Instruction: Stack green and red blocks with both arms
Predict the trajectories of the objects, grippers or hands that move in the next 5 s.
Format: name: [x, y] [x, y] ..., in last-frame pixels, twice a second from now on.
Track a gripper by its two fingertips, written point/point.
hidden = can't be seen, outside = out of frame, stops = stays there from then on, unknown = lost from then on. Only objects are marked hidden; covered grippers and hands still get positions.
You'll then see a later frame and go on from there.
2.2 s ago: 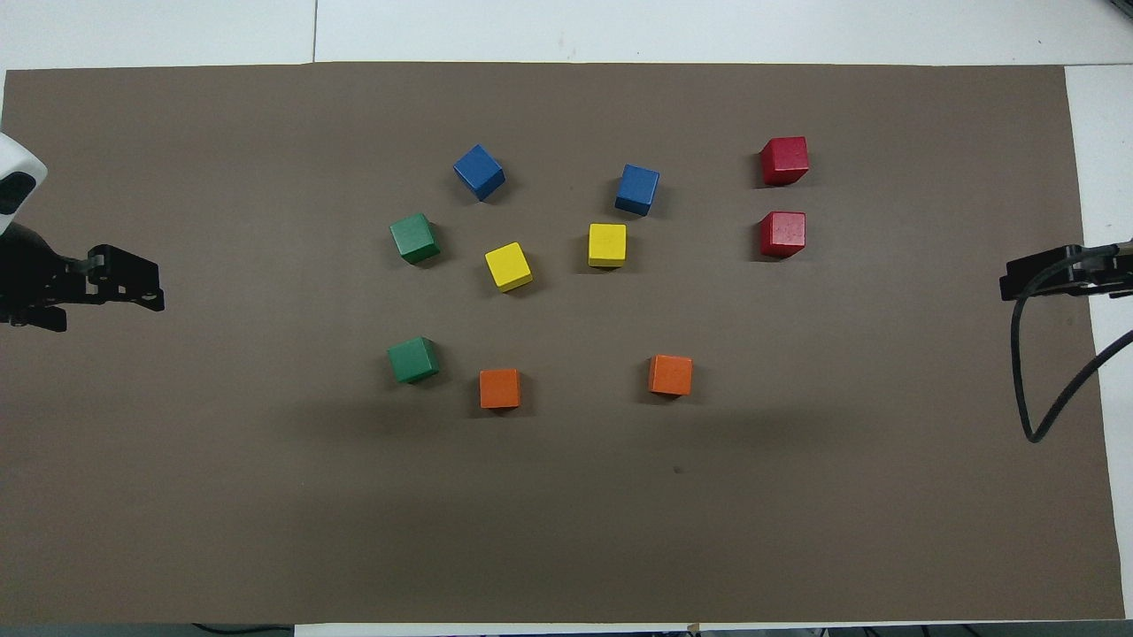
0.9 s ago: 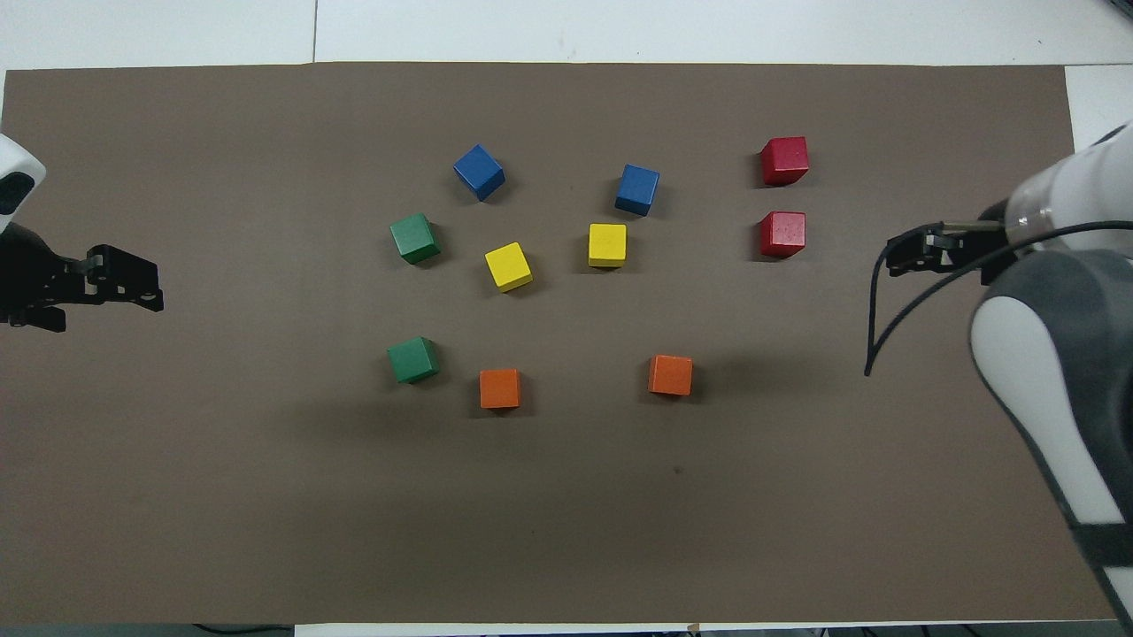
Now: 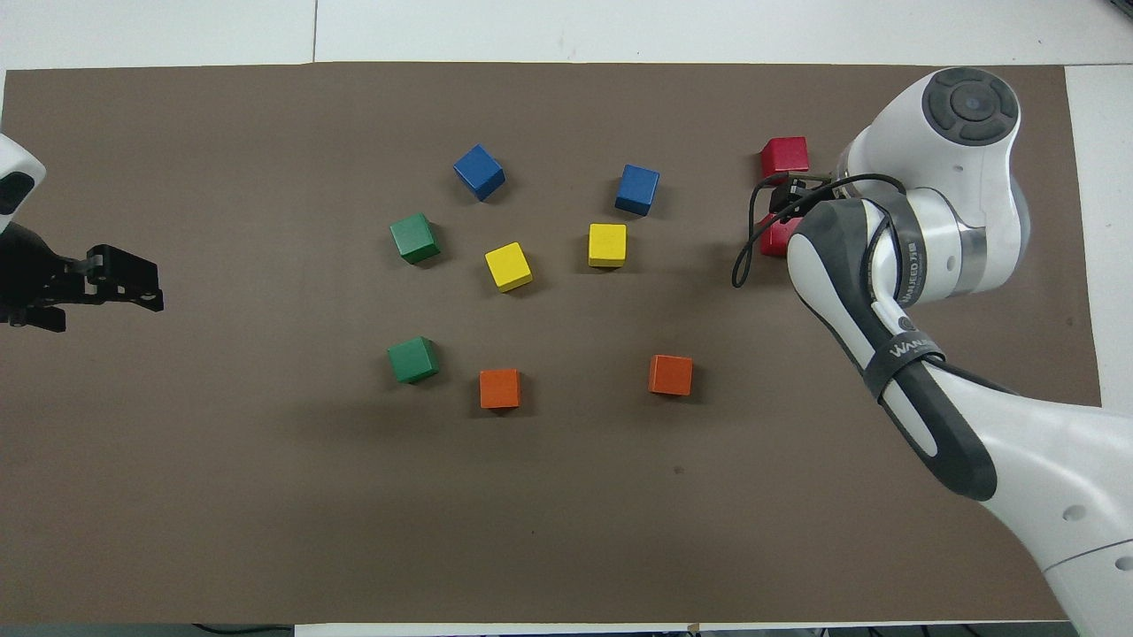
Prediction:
red block: [782, 234] hidden hidden hidden [919, 230] [921, 265] [905, 258] [894, 250] [889, 242] stops
robot's right gripper: [834, 225]/[770, 214] [815, 233]/[752, 226] [803, 240]/[754, 235] [800, 239]/[765, 236] [939, 241]/[900, 243] [934, 264]/[898, 272] [916, 262]/[881, 268] [914, 253]/[879, 259] [929, 243]/[867, 253] [930, 199]/[863, 213] [861, 171]/[795, 174]

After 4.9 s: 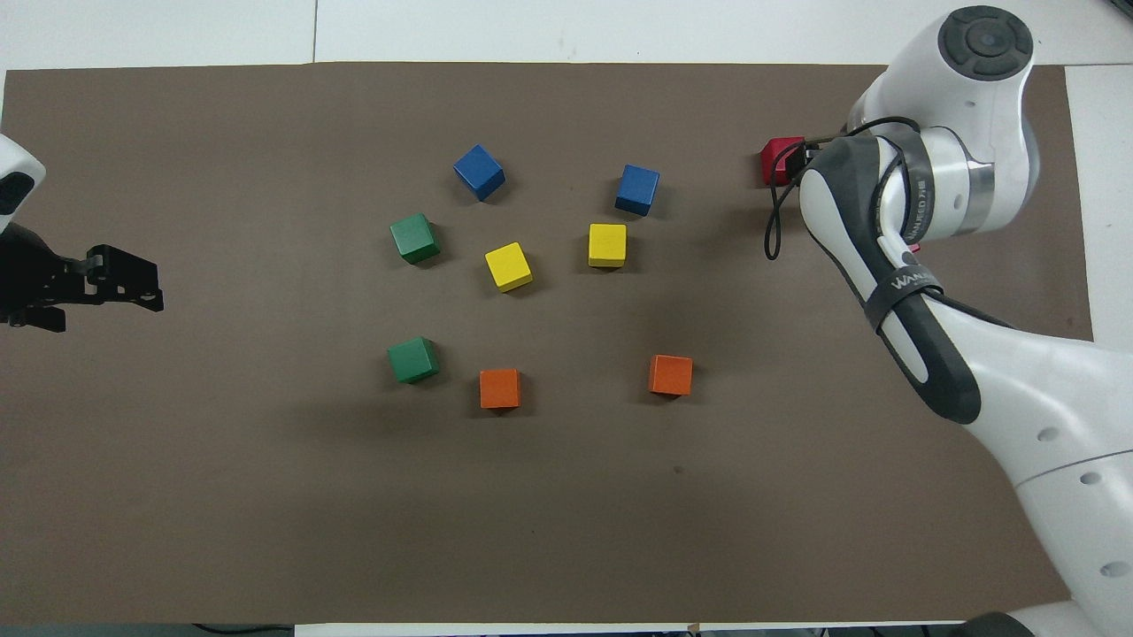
red block: [784, 159] hidden hidden hidden hidden hidden [878, 189] [921, 208] [913, 211] [909, 216] [905, 221]
green block: [413, 361] [413, 361] [413, 361] [413, 361] [413, 361] [413, 361] [413, 361] [413, 361] [387, 351] [328, 327] [268, 303]
robot's left gripper: [150, 299]/[57, 319] [150, 299]/[57, 319] [150, 299]/[57, 319] [151, 299]/[58, 319] [258, 288]/[169, 308] [394, 309]/[323, 324] [420, 318]/[358, 337] [435, 335]/[375, 354] [435, 342]/[400, 355] [345, 306]/[306, 313] [255, 285]/[218, 287]
robot's right gripper: [869, 173]/[803, 178] [833, 160]/[769, 156] [831, 155]/[768, 151] [809, 156]/[750, 154] [794, 155]/[760, 156] [809, 159]/[774, 162] [914, 176]/[876, 189] [934, 204]/[903, 228] [926, 203]/[892, 222] [922, 210]/[888, 228] [923, 213]/[889, 229]

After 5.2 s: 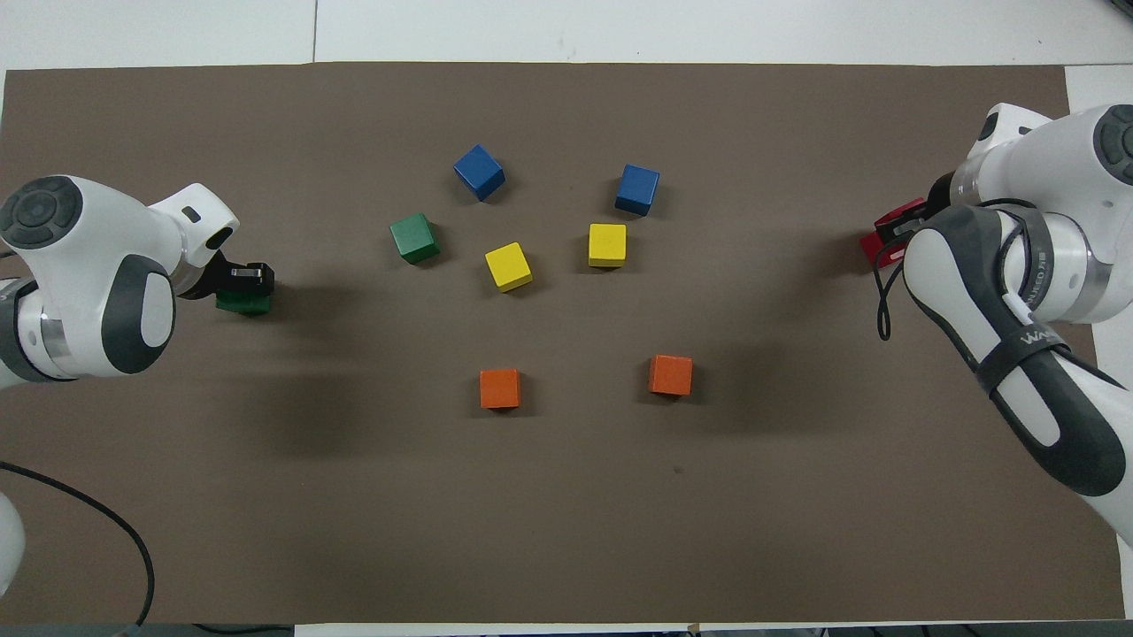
green block: [414, 237] [414, 237] [414, 237] [414, 237] [414, 237] [414, 237] [394, 238] [257, 236] [221, 248] [204, 267] [198, 277]
robot's left gripper: [260, 284]/[224, 285] [247, 277]/[207, 278] [264, 228]/[198, 235] [412, 183]/[351, 206] [423, 197]/[368, 224] [426, 215]/[372, 241] [429, 227]/[397, 242] [278, 222]/[239, 229] [232, 249]/[193, 248] [213, 264]/[175, 264] [216, 271]/[179, 271]
robot's right gripper: [920, 214]/[887, 229] [924, 215]/[890, 230] [921, 215]/[887, 230] [928, 211]/[880, 231] [942, 201]/[882, 225] [983, 201]/[913, 214] [1049, 226]/[966, 237] [1096, 253]/[1004, 266] [1088, 282]/[995, 292] [1098, 288]/[1006, 297] [1121, 263]/[1022, 274]

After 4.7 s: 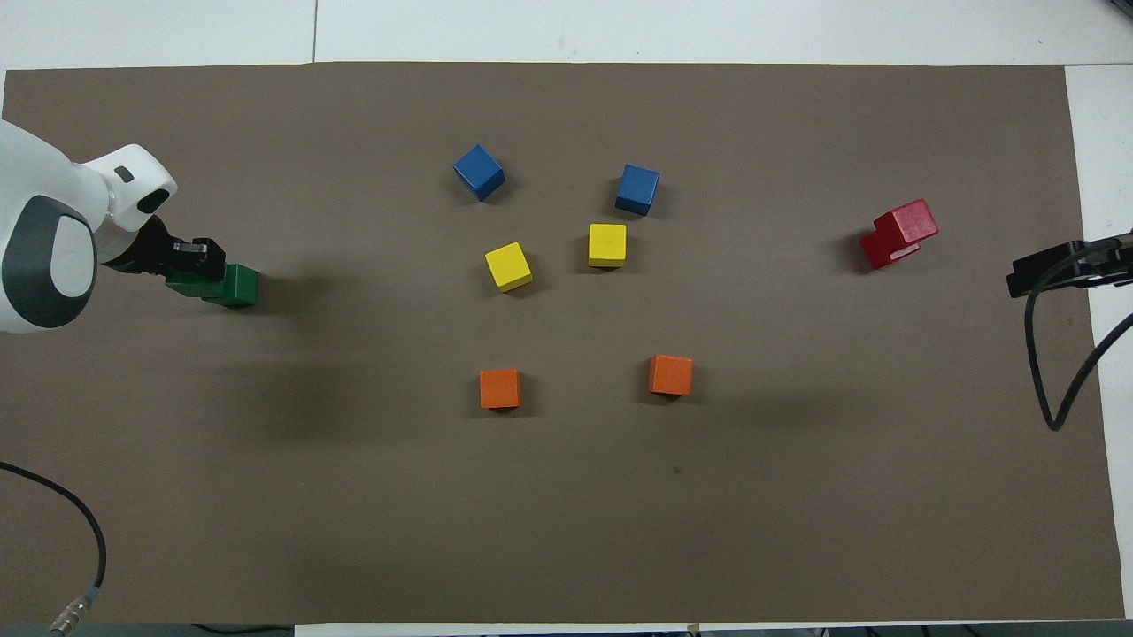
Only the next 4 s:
robot's left gripper: [212, 269]/[175, 270] [217, 273]/[180, 273] [223, 273]/[178, 273] [207, 262]/[137, 262] [135, 294]/[46, 293] [126, 286]/[35, 286] [127, 268]/[36, 270] [128, 265]/[35, 266] [119, 256]/[23, 256]

